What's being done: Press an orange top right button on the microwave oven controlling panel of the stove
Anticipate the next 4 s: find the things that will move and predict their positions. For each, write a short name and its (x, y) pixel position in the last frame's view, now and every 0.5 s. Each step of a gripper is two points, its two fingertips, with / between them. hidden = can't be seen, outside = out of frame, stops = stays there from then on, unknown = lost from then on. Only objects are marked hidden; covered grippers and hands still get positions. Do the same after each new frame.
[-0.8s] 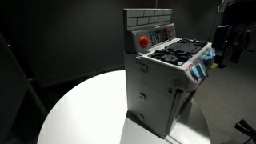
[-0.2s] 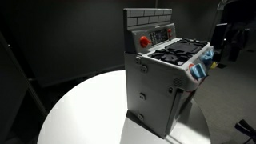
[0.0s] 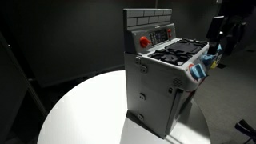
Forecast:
black robot gripper: (211, 54)/(228, 55) (197, 38)/(215, 39) (186, 29)/(205, 30) (178, 31)/(198, 32) (173, 31)/(192, 32) (171, 32)/(188, 33) (170, 33)/(188, 33) (180, 31)/(198, 31) (204, 27)/(219, 26)

